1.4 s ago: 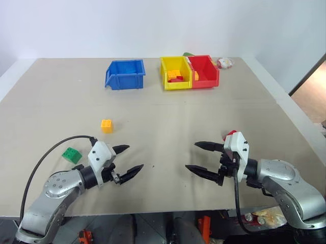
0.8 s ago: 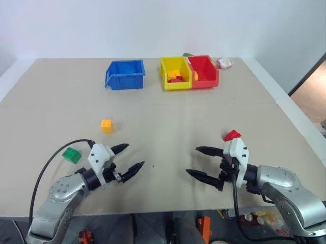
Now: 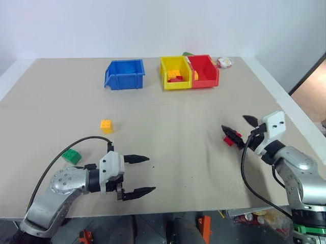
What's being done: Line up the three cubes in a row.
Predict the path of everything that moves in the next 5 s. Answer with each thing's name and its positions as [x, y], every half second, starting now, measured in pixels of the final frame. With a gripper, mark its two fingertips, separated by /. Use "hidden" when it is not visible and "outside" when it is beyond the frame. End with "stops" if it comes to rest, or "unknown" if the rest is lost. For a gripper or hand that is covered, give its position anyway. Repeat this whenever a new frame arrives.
red cube: [232, 137] [231, 137] [230, 136] [226, 134] [181, 144] [177, 145] [177, 147] stops
green cube: [72, 156] [71, 156] [70, 157] [69, 158] [67, 159] [66, 160] stops
yellow cube: [106, 126] [106, 126] [105, 127] [104, 127] [102, 128] [101, 129] [101, 129] [99, 129] stops
left gripper: [150, 159]/[156, 188] [150, 157]/[157, 185] [151, 154]/[157, 182] [150, 149]/[159, 176] [141, 151]/[152, 174] [139, 150]/[151, 174] [130, 147]/[144, 168] [82, 137]/[107, 147] [53, 140]/[81, 144] [48, 146]/[74, 151] [60, 152]/[81, 157]
right gripper: [242, 116]/[221, 125] [238, 122]/[221, 130] [233, 128]/[221, 136] [227, 131]/[218, 138] [180, 137]/[178, 152] [176, 138]/[174, 153] [175, 138]/[175, 154] [172, 124]/[173, 145] [168, 121]/[169, 144] [167, 124]/[168, 149] [170, 126]/[172, 152]

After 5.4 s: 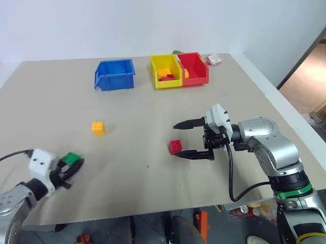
green cube: [71, 160] [126, 152] [151, 151] [151, 153] stops
left gripper: [70, 156]/[84, 159] [127, 147]/[135, 157] [154, 145]/[158, 158] [154, 147]/[157, 161] [151, 143]/[155, 161] [142, 130]/[148, 150] [91, 110]/[111, 114] [87, 117]/[106, 118] [86, 122]/[104, 121] [88, 123]/[106, 123] [101, 127]/[113, 129]
right gripper: [173, 128]/[174, 154] [174, 128]/[176, 154] [175, 128]/[177, 153] [175, 128]/[176, 153] [176, 129]/[178, 153] [176, 129]/[179, 154] [177, 130]/[179, 155] [175, 117]/[174, 140] [174, 110]/[171, 132] [174, 111]/[171, 133] [175, 112]/[172, 134]

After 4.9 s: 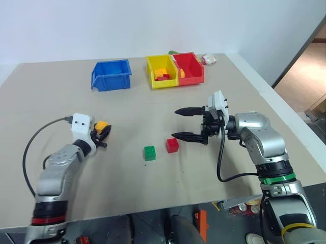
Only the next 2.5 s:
yellow cube: [101, 128] [113, 143] [124, 159] stops
left gripper: [97, 124]/[111, 125] [115, 139]/[122, 145] [132, 155]/[132, 165] [130, 149]/[131, 164] [129, 142]/[129, 163] [127, 135]/[127, 161]
right gripper: [174, 112]/[171, 134] [177, 113]/[174, 135] [180, 113]/[177, 135] [181, 114]/[177, 136] stops

